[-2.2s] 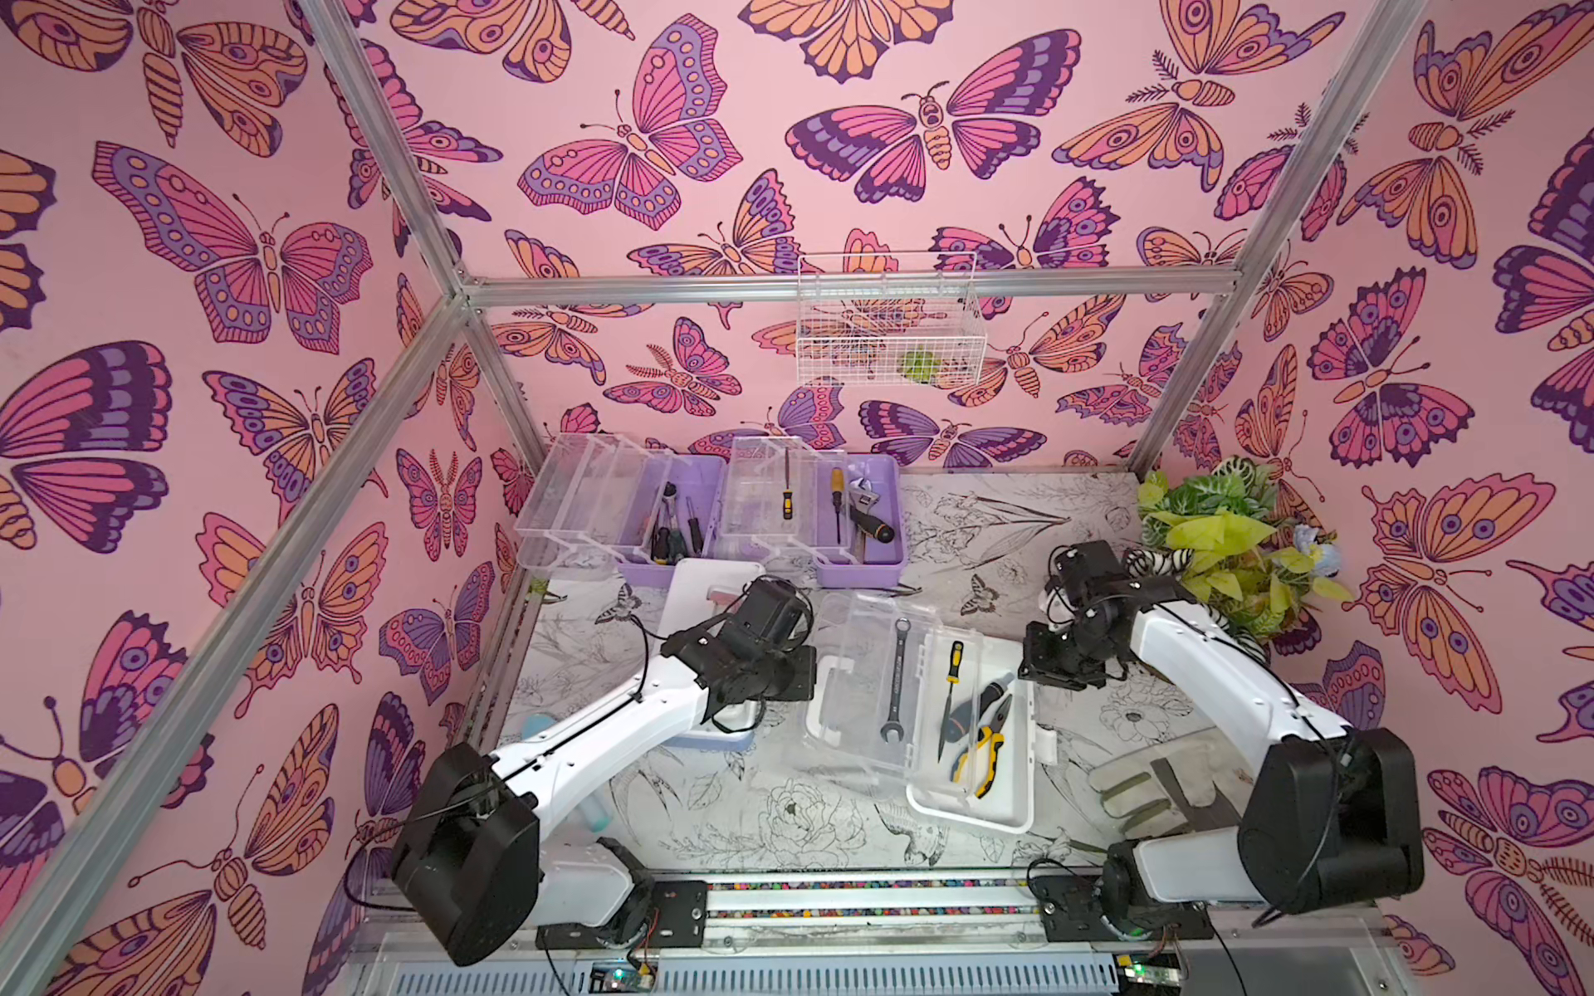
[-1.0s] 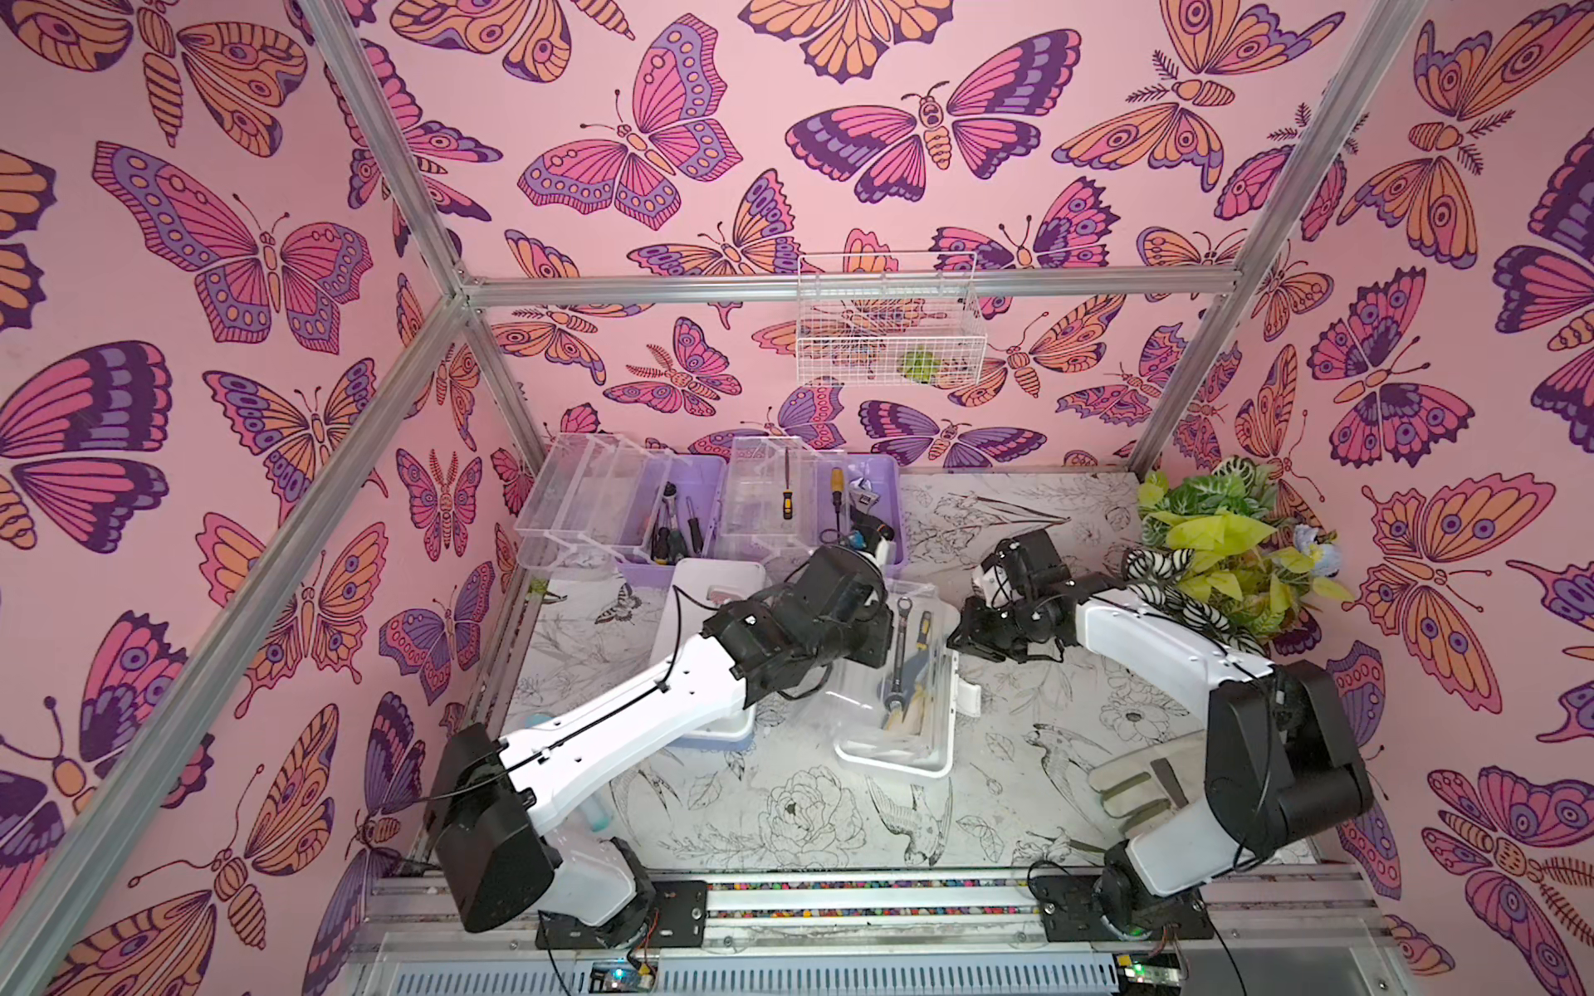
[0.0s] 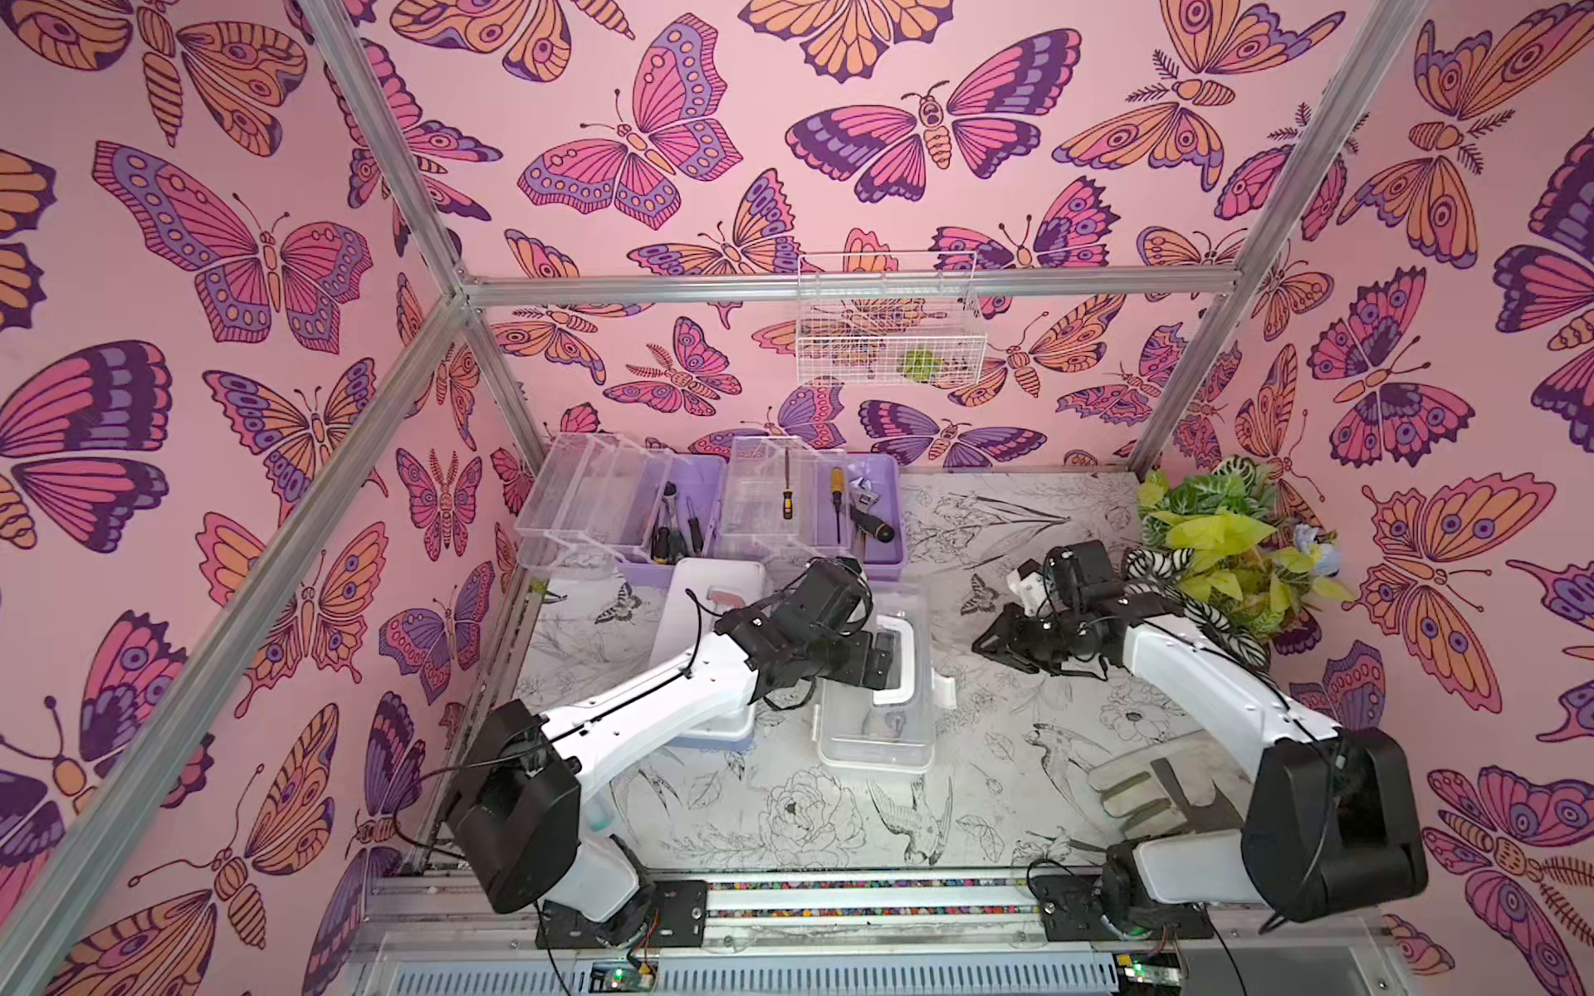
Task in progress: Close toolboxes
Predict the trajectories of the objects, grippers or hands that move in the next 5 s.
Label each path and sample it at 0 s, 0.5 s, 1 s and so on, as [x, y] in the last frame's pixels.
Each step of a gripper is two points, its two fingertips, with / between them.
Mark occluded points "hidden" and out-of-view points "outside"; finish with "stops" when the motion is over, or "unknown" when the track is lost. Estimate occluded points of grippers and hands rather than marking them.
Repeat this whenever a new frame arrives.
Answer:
robot's left gripper: [831, 645]/[892, 659] [830, 652]/[890, 662] [815, 648]/[863, 647] stops
robot's right gripper: [973, 648]/[981, 653] [962, 682]/[976, 692] [945, 684]/[958, 693] [921, 700]/[931, 707] [937, 704]/[939, 705] [930, 682]/[937, 686] [910, 685]/[919, 688] stops

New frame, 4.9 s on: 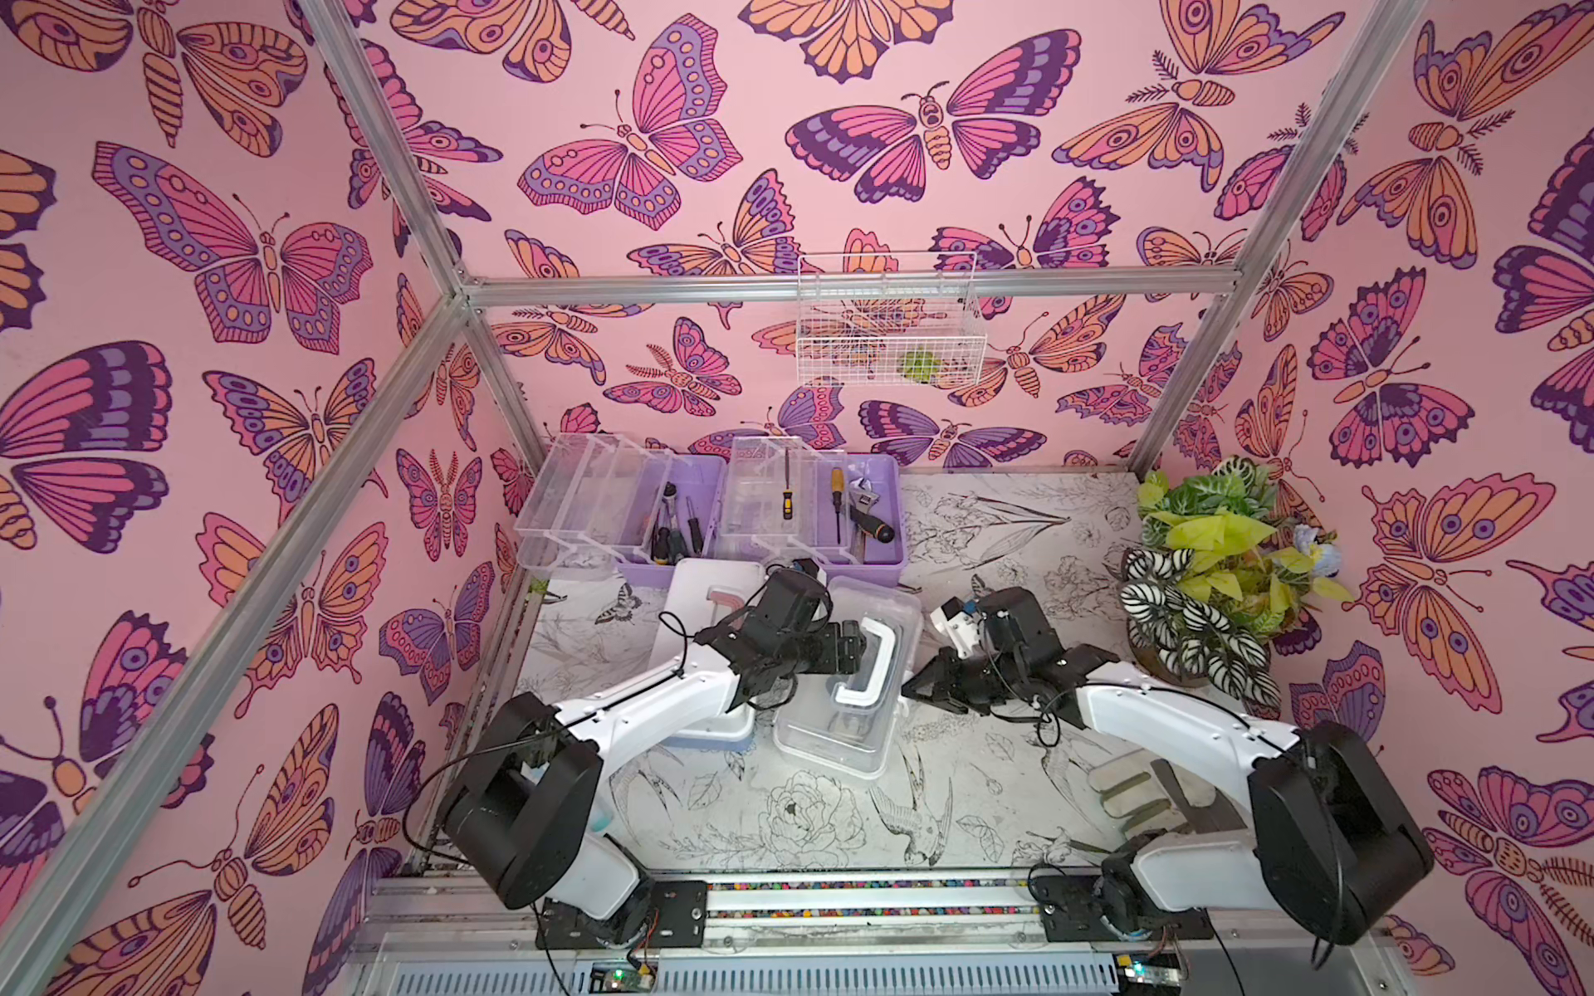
white toolbox with clear lid: [849, 677] [851, 681] [852, 682] [856, 684] [857, 685] [857, 686] [868, 683] [925, 664] [981, 645] [1015, 613] [1026, 588]
robot's left gripper: [815, 645]/[867, 645] [818, 648]/[871, 650] [821, 649]/[870, 651] [818, 653]/[876, 656] [779, 598]/[842, 604] [728, 638]/[794, 645] [728, 645]/[792, 649] [728, 644]/[792, 645] [731, 643]/[793, 645] [730, 645]/[792, 646] [718, 649]/[782, 649]
robot's right gripper: [902, 691]/[906, 693] [925, 699]/[930, 700] [906, 722]/[910, 724] [924, 694]/[938, 697] [901, 688]/[934, 685] [874, 678]/[907, 677] [892, 669]/[917, 670] [925, 672]/[954, 673] [977, 647]/[1001, 648] [1040, 542]/[1053, 541] [1025, 530]/[1057, 531]

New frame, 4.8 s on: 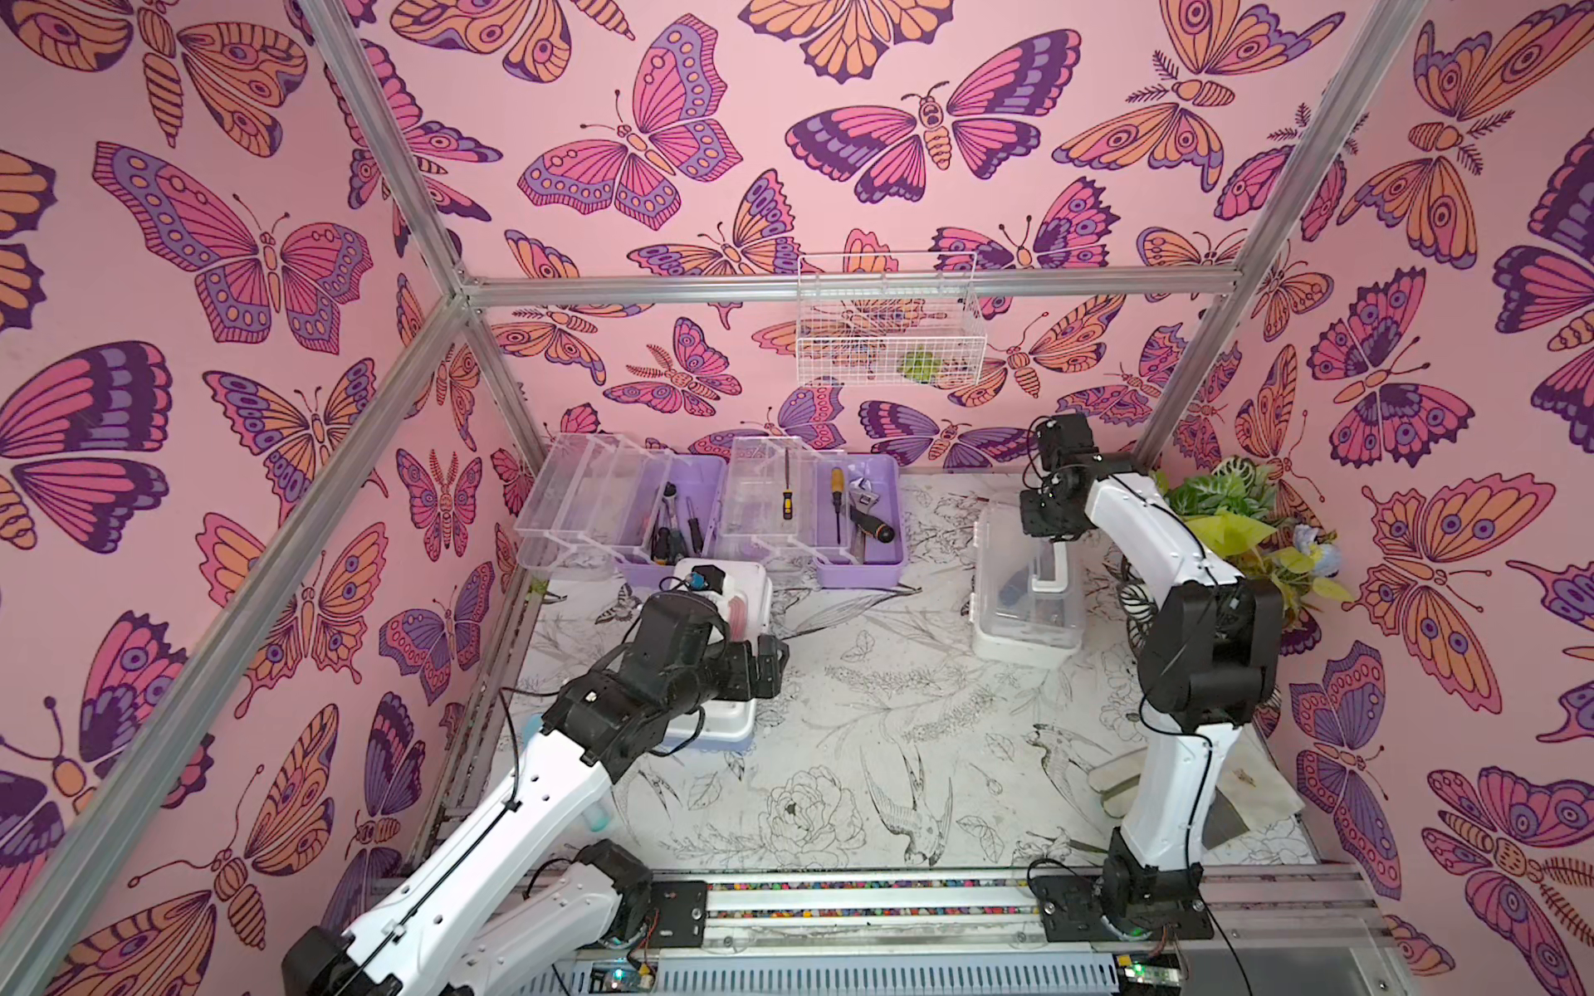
white toolbox with clear lid: [1026, 588] [1026, 588] [1026, 588] [1034, 561] [1057, 522] stops
blue toolbox with white lid and pink handle: [710, 655] [710, 655] [710, 655] [710, 655] [710, 655] [710, 655] [720, 656] [771, 664] [821, 672] [851, 676] [869, 676]
robot's left gripper: [723, 648]/[787, 650] [716, 652]/[780, 652] [715, 651]/[779, 651] [713, 650]/[777, 650] [712, 655]/[777, 654] [700, 639]/[767, 640] [717, 629]/[773, 631] [782, 642]/[831, 648] [879, 651]/[940, 666] [778, 624]/[844, 635] [744, 653]/[809, 660]
robot's right gripper: [1037, 524]/[1056, 523] [992, 546]/[1041, 552] [986, 560]/[1035, 565] [991, 537]/[1035, 535] [1027, 495]/[1070, 492] [1016, 466]/[1070, 467] [1002, 558]/[1050, 564] [1001, 640]/[1044, 651] [979, 681]/[1010, 689] [876, 669]/[911, 670] [882, 671]/[913, 670]

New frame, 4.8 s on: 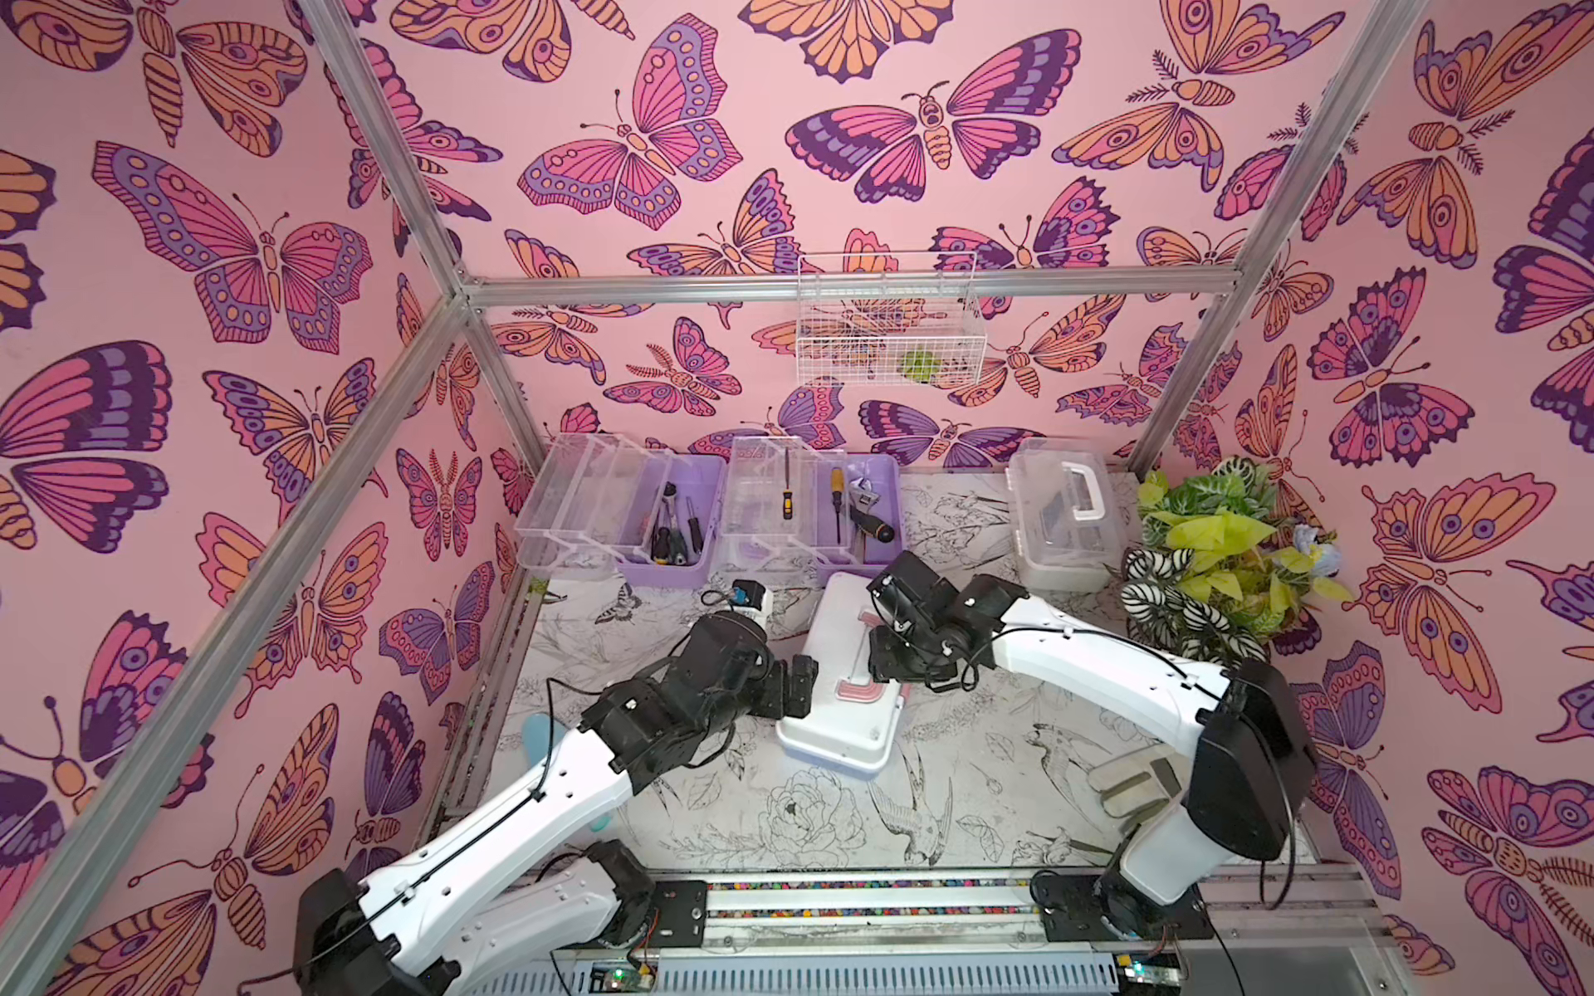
blue toolbox with white lid and pink handle: [849, 675] [899, 679] [964, 644] [985, 592] [978, 566] [974, 548] [972, 548] [968, 528] [967, 512] stops
robot's right gripper: [872, 668]/[906, 668] [915, 669]/[941, 668] [1018, 638]/[1043, 639] [1003, 551]/[1024, 549] [997, 505]/[1016, 503] [1002, 515]/[1037, 516] [990, 586]/[1037, 589] [973, 589]/[1013, 590] [963, 555]/[1000, 552] [1022, 487]/[1057, 490] [1048, 496]/[1083, 499]

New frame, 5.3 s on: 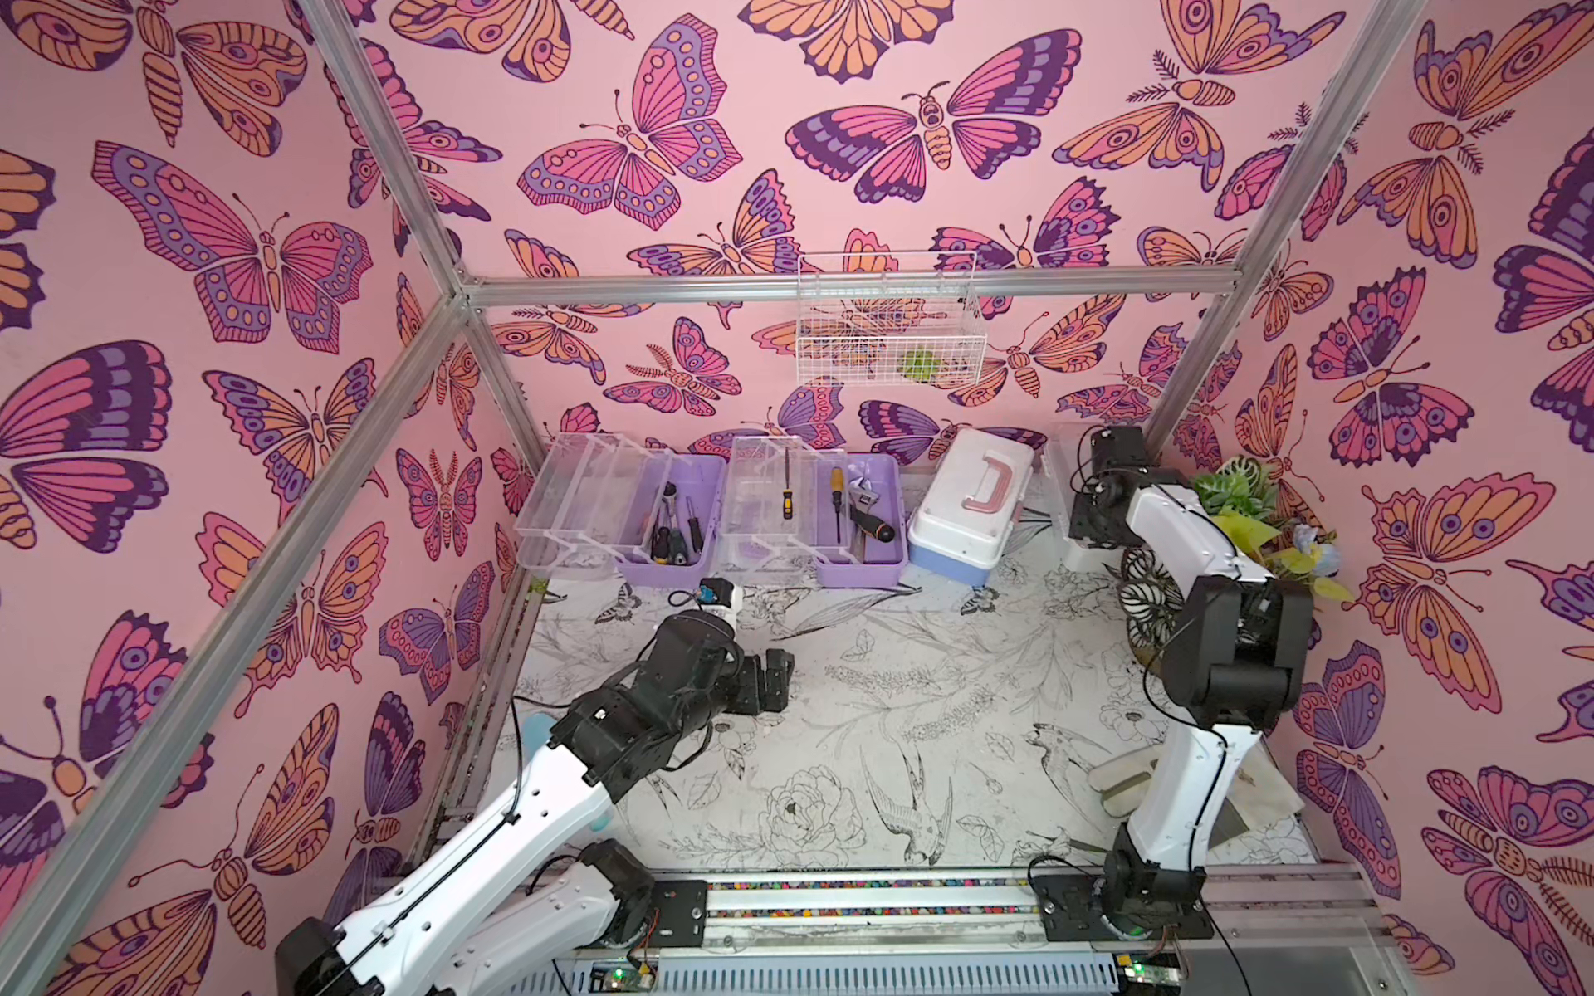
blue toolbox with white lid and pink handle: [969, 508] [969, 508] [969, 508] [971, 508] [978, 509] [981, 514] [1002, 517] [1014, 516] stops
robot's left gripper: [726, 655]/[791, 659] [728, 655]/[793, 659] [728, 657]/[793, 661] [728, 656]/[793, 661] [729, 657]/[793, 661] [729, 657]/[793, 661] [728, 656]/[793, 661] [728, 656]/[792, 660] [712, 583]/[775, 579] [709, 600]/[768, 592] [708, 644]/[764, 633]
robot's right gripper: [1084, 528]/[1119, 534] [989, 502]/[1029, 501] [931, 494]/[965, 491] [962, 506]/[1000, 505] [1006, 514]/[1043, 518] [989, 505]/[1023, 512] [1022, 510]/[1045, 510] [1037, 497]/[1063, 496] [1016, 466]/[1054, 469] [910, 526]/[942, 528] [892, 550]/[909, 551]

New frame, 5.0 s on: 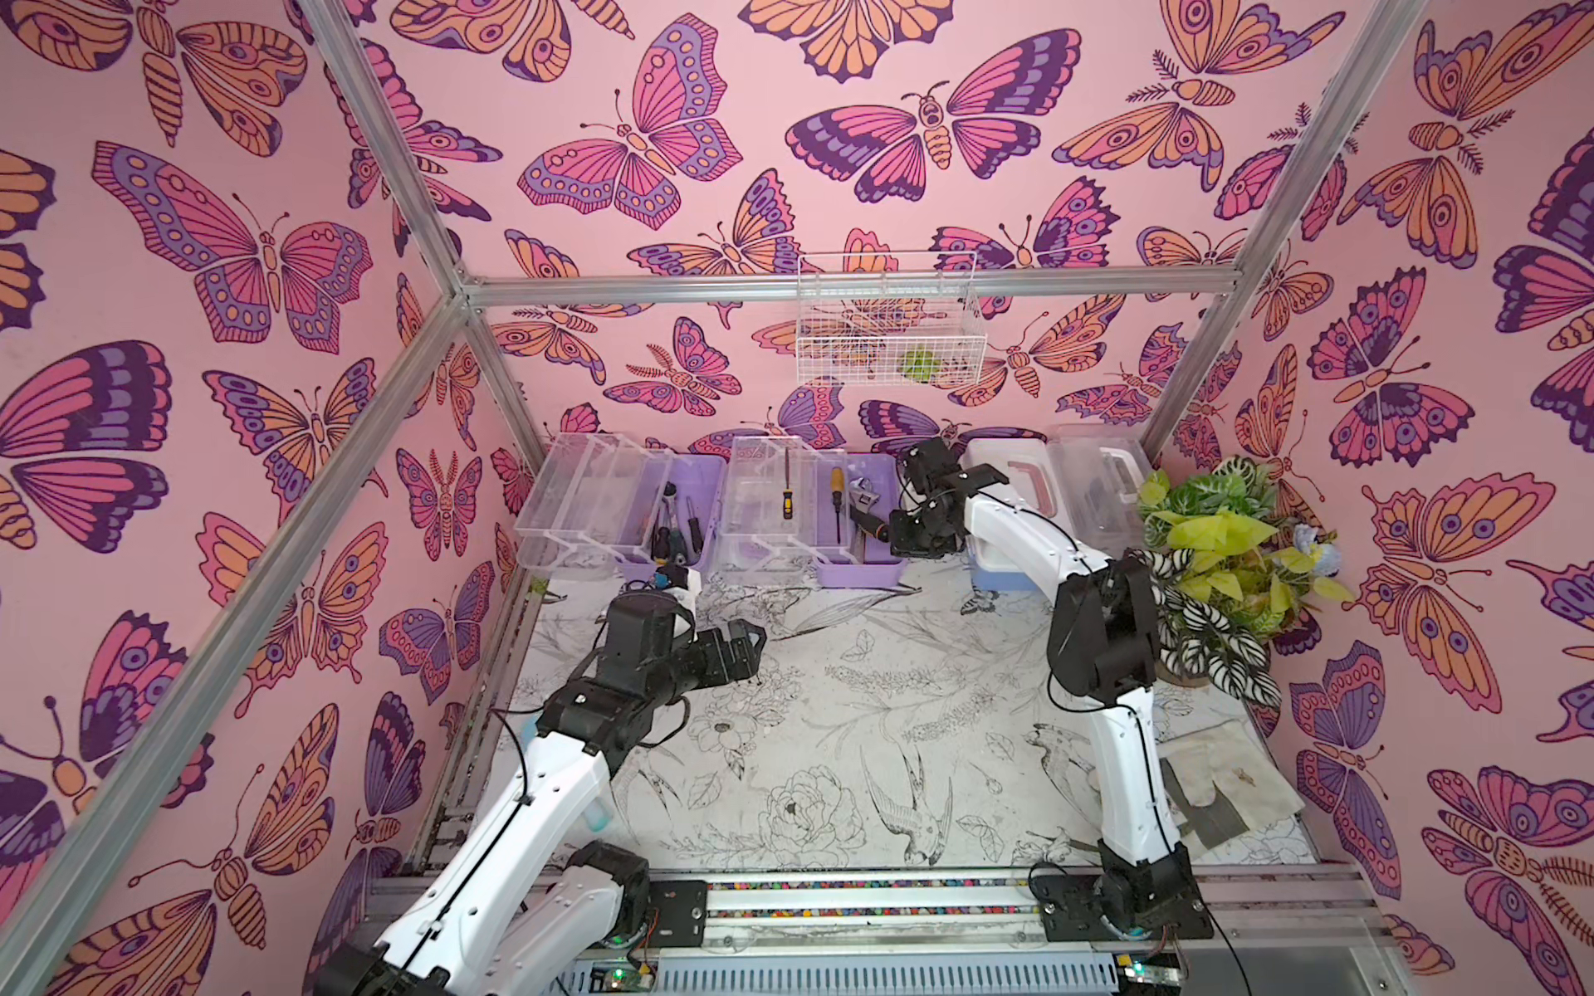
purple toolbox with clear lid: [814, 515] [814, 515] [832, 548] [842, 610] [849, 630] [849, 630] [849, 632] [851, 645] [856, 657] stops
robot's left gripper: [708, 644]/[764, 633] [710, 656]/[765, 645] [703, 659]/[759, 646] [696, 679]/[747, 661] [702, 701]/[736, 686] [722, 695]/[743, 686] [740, 685]/[742, 685] [731, 691]/[734, 691] [731, 697]/[734, 696] [741, 676]/[744, 676] [754, 666]/[757, 667]
robot's right gripper: [892, 550]/[909, 551] [901, 555]/[905, 556] [926, 592]/[930, 592] [944, 661]/[949, 661] [941, 683]/[968, 684] [950, 650]/[975, 650] [961, 652]/[983, 652] [944, 656]/[957, 658] stops

